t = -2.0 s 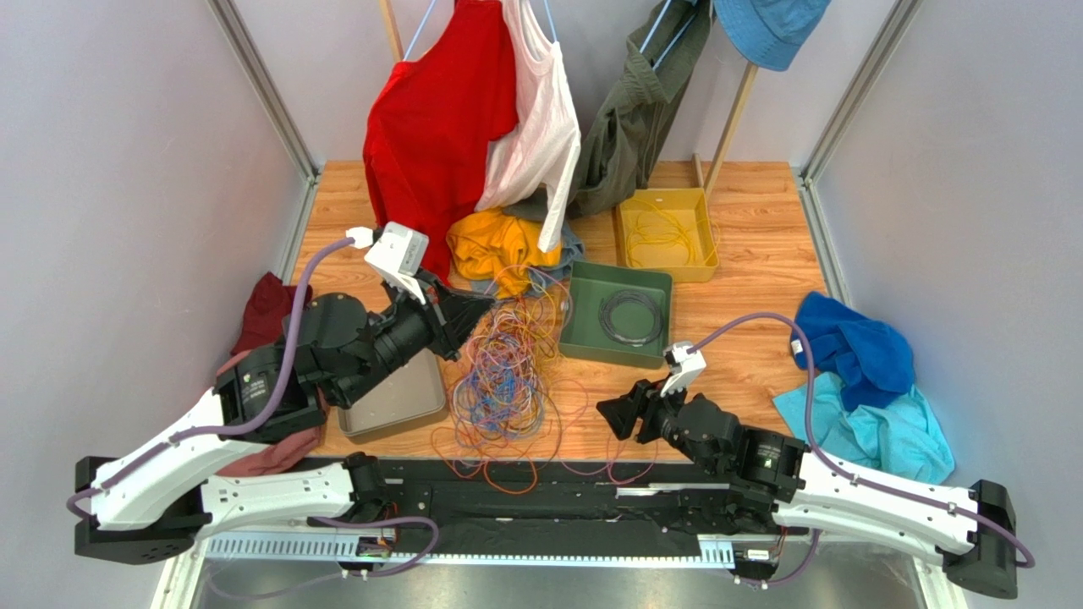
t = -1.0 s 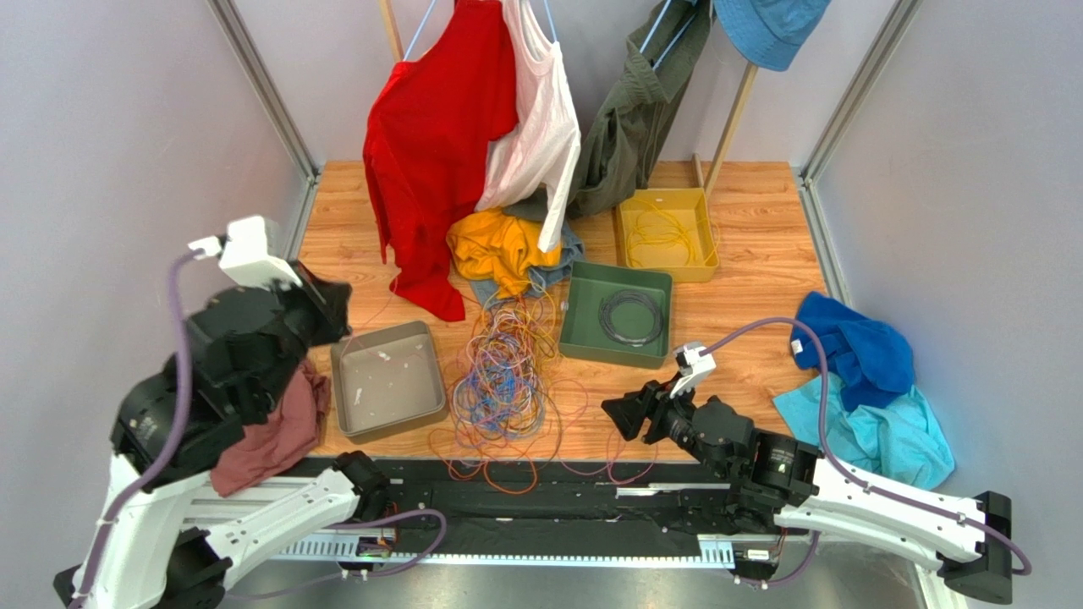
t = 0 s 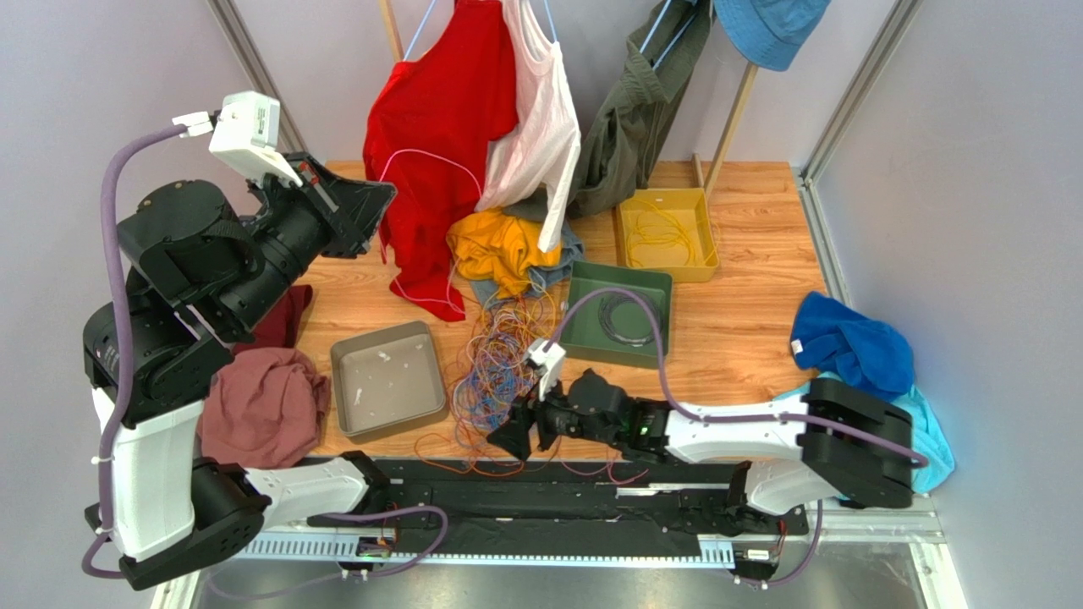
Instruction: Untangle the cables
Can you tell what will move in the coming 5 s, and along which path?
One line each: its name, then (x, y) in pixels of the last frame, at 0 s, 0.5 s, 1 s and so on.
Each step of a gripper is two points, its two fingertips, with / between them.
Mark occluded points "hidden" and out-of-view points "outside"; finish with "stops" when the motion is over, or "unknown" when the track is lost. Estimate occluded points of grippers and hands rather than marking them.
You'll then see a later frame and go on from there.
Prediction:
tangled multicolored cable pile: (504, 386) (506, 384) (525, 375) (550, 389) stops
thin pale pink cable: (433, 245) (430, 255) (421, 268) (405, 256) (376, 239) (378, 238) (309, 226) (327, 275) (352, 313) (367, 347) (378, 375)
thin red cable: (499, 403) (501, 400) (516, 381) (530, 375) stops
long pink cable: (511, 382) (512, 381) (524, 375) (543, 385) (535, 382) stops
robot's left gripper: (390, 186)/(390, 186) (388, 202)/(388, 202) (376, 234)/(376, 234) (367, 213)/(367, 213) (333, 173)/(333, 173) (346, 167)/(346, 167) (266, 137)/(266, 137) (300, 168)/(300, 168) (349, 262)/(349, 262) (338, 323)/(338, 323) (366, 336)/(366, 336)
robot's right gripper: (487, 436)/(507, 413) (481, 442)/(491, 432) (588, 347)/(588, 347) (638, 362)/(638, 362) (562, 408)/(564, 406) (548, 402)/(584, 371) (555, 418)/(589, 388) (550, 428)/(582, 397) (556, 434)/(586, 405) stops

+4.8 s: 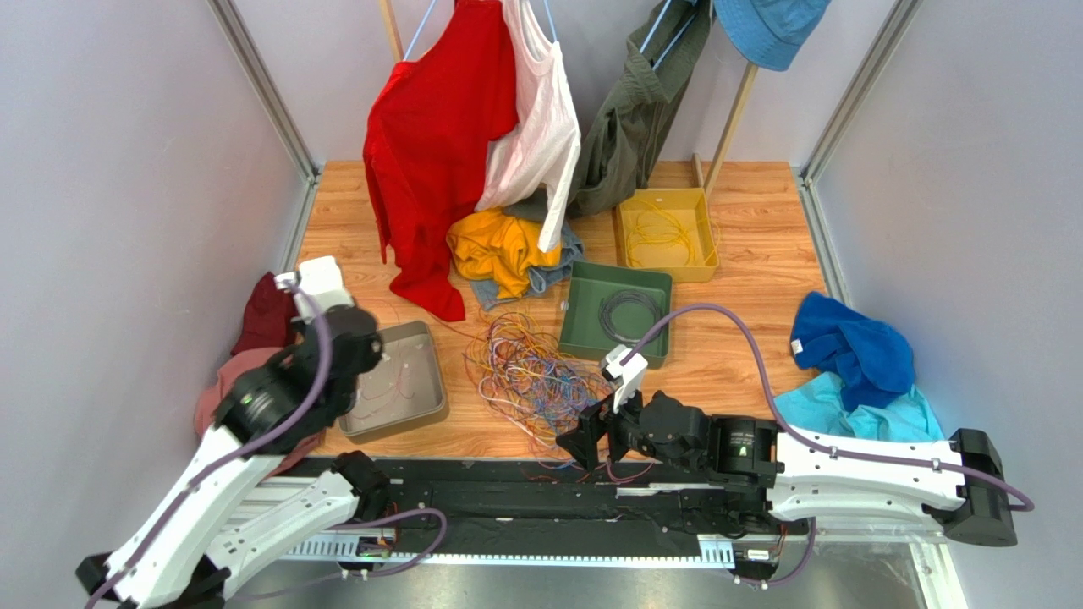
robot's left gripper: (355, 327)/(355, 327) (313, 342)/(313, 342) (348, 362)/(348, 362) (380, 353)/(380, 353) (386, 355)/(391, 351) (358, 327)/(386, 310) (476, 373)/(517, 373) (486, 398)/(525, 396) (484, 392)/(520, 389) (483, 389)/(511, 387) (472, 365)/(501, 367)
robot's right gripper: (558, 440)/(587, 412) (561, 441)/(590, 414) (561, 443)/(589, 416) (564, 443)/(592, 416) (566, 444)/(594, 418) (566, 445)/(594, 419) (562, 434)/(594, 409) (581, 408)/(621, 391) (583, 407)/(604, 399) (580, 368)/(580, 368) (577, 349)/(577, 349)

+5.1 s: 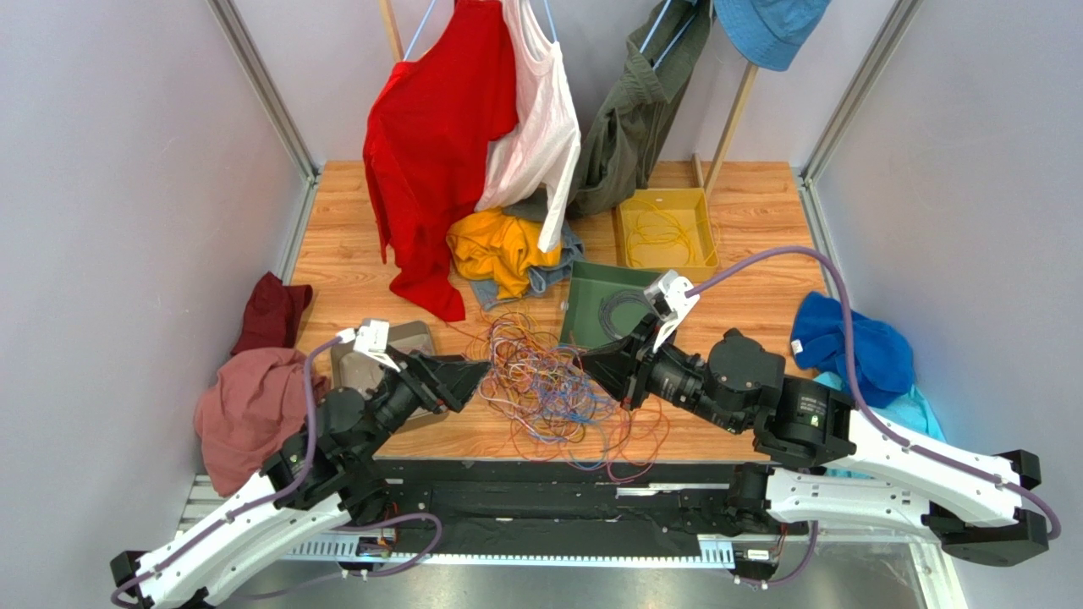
thin red cable: (525, 372) (525, 372) (524, 372) (511, 366) (393, 282) (281, 214) (297, 258) (337, 281) (347, 309) (353, 307) (379, 343)
robot's left gripper: (463, 356)/(490, 360) (495, 351)/(517, 373) (528, 377)/(537, 400) (470, 330)/(470, 330) (321, 196)/(321, 196) (197, 121)/(197, 121) (232, 127)/(232, 127) (236, 168)/(236, 168) (271, 214)/(271, 214) (278, 186)/(278, 186) (336, 249)/(336, 249)
robot's right gripper: (575, 357)/(575, 357) (572, 368)/(572, 368) (570, 370)/(570, 370) (580, 381)/(580, 381) (592, 406)/(592, 406) (591, 408)/(591, 408) (589, 417)/(589, 417) stops

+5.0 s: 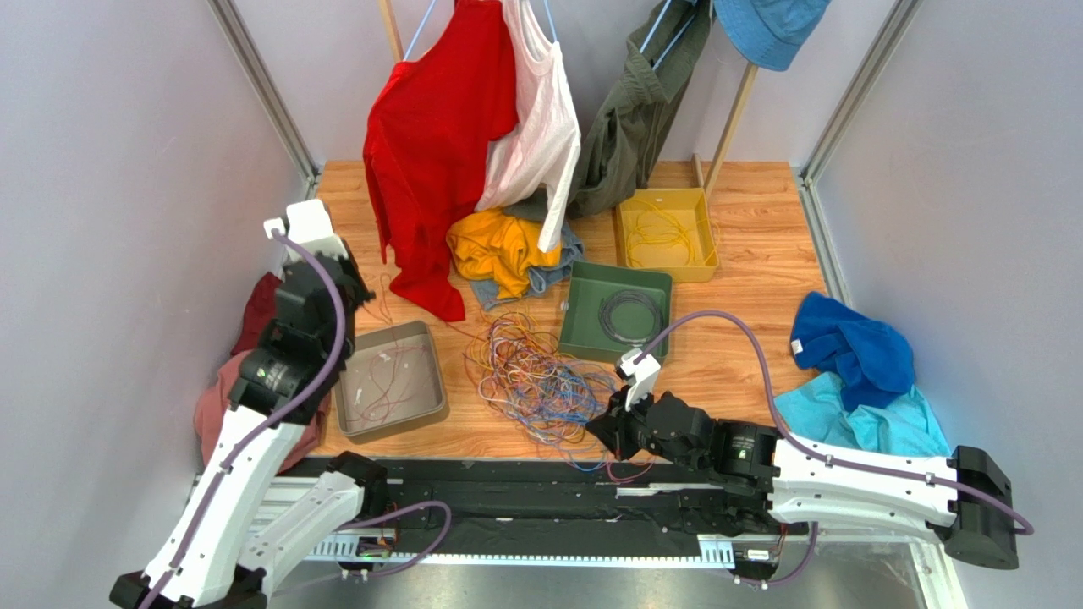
thin red cable: (381, 347) (387, 372) (387, 377) (383, 376) (389, 382) stops
long pink cable: (535, 382) (535, 382) (535, 382) (535, 382) (535, 382) (535, 382) (535, 382) (535, 382) (518, 347) (494, 296) (519, 345)
robot's left gripper: (342, 260)/(342, 260) (362, 342)/(362, 342) (362, 367)/(362, 367) (315, 373)/(315, 373) (366, 388)/(367, 387) (343, 362)/(384, 332) (479, 384)/(520, 384) (495, 386)/(517, 384) (488, 349)/(488, 349) (467, 267)/(467, 267) (485, 316)/(485, 316)
robot's right gripper: (587, 426)/(587, 426) (580, 430)/(580, 430) (576, 431)/(576, 431) (581, 429)/(581, 429) (584, 428)/(584, 428) (585, 429)/(585, 429) (588, 433)/(588, 433) (593, 435)/(593, 435) (602, 432)/(602, 432) (591, 428)/(609, 416) (576, 386)/(596, 365)

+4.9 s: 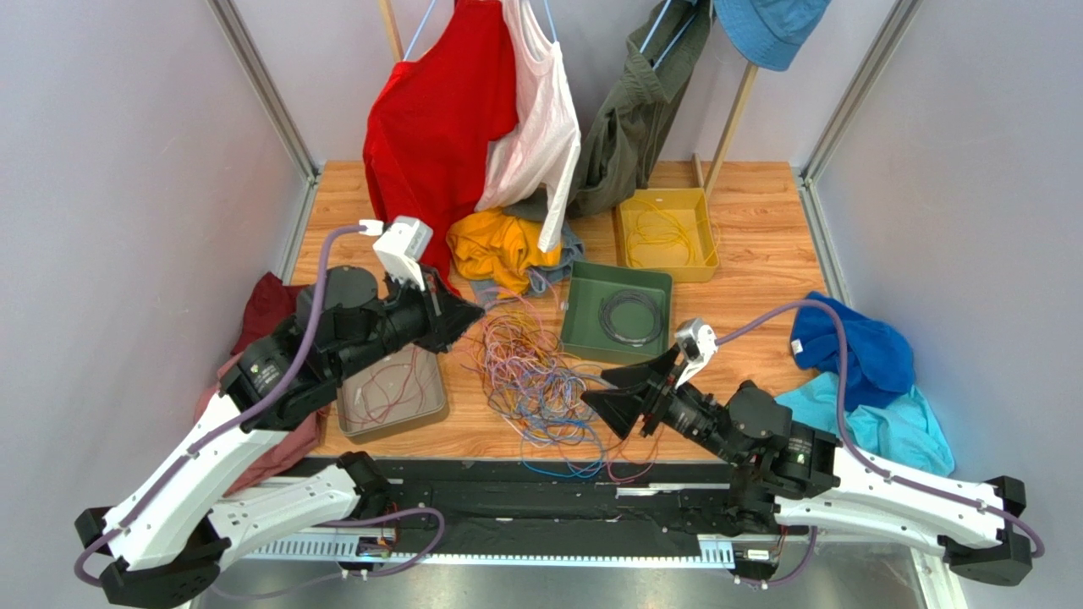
long pink cable: (518, 343) (525, 359) (535, 364) (541, 365) (538, 372) (538, 372) (528, 369) (483, 359) (455, 324) (452, 328) (469, 312)
robot's left gripper: (483, 309)/(483, 309) (491, 328)/(491, 328) (450, 325)/(491, 339) (475, 329)/(510, 348) (510, 318)/(537, 344) (536, 339)/(536, 339) (499, 327)/(499, 327) (440, 275)/(440, 275) (385, 208)/(385, 208) (381, 224)/(381, 224) (413, 178)/(413, 178)
robot's right gripper: (582, 395)/(600, 374) (529, 355)/(550, 334) (565, 332)/(565, 332) (576, 348)/(576, 348) (572, 357)/(572, 357) (573, 363)/(573, 363) (575, 372)/(586, 359) (574, 382)/(595, 358) (553, 393)/(570, 367) (569, 411)/(587, 388) (517, 442)/(532, 418)

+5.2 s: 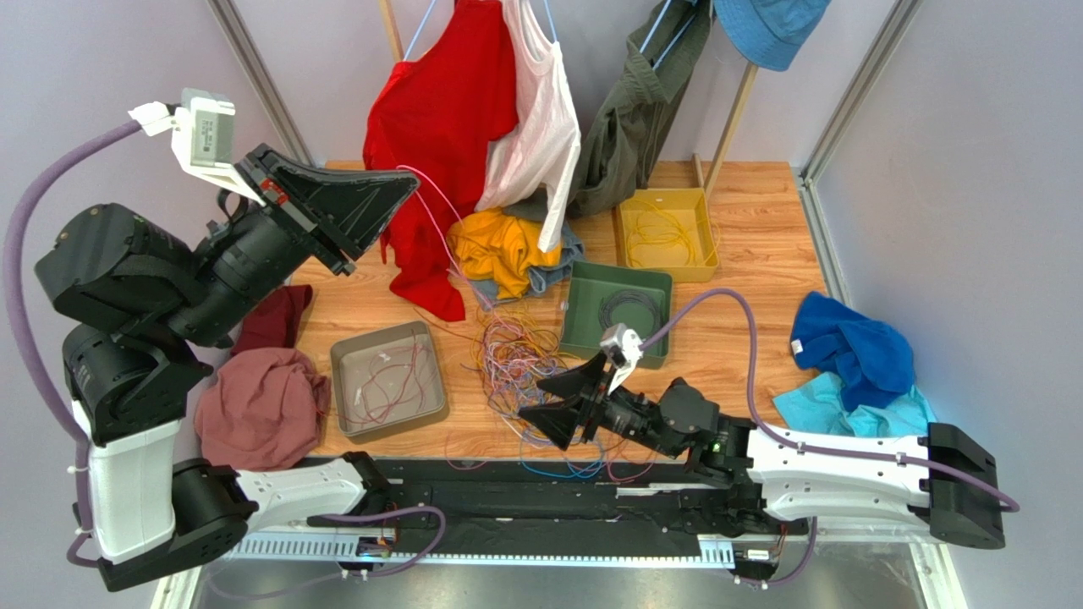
long pink cable: (476, 304) (474, 307) (481, 306) (487, 312) (496, 324) (462, 285) (335, 274) (279, 261) (326, 232) (428, 236) (450, 250)
robot's left gripper: (417, 175)/(417, 175) (423, 178)/(423, 178) (431, 181)/(431, 181) (446, 195)/(446, 195) (463, 226)/(463, 226) (346, 211)/(346, 211) (183, 172)/(183, 172) (253, 139)/(253, 139) (251, 99)/(251, 99) (372, 128)/(372, 128) (391, 160)/(391, 160)
robot's right gripper: (519, 410)/(536, 384) (514, 383)/(538, 362) (506, 377)/(529, 356) (507, 368)/(532, 348) (506, 329)/(539, 321) (607, 276)/(631, 284) (654, 290)/(680, 303) (626, 311)/(653, 313) (583, 351)/(605, 339) (496, 416)/(513, 392) (454, 427)/(468, 402)

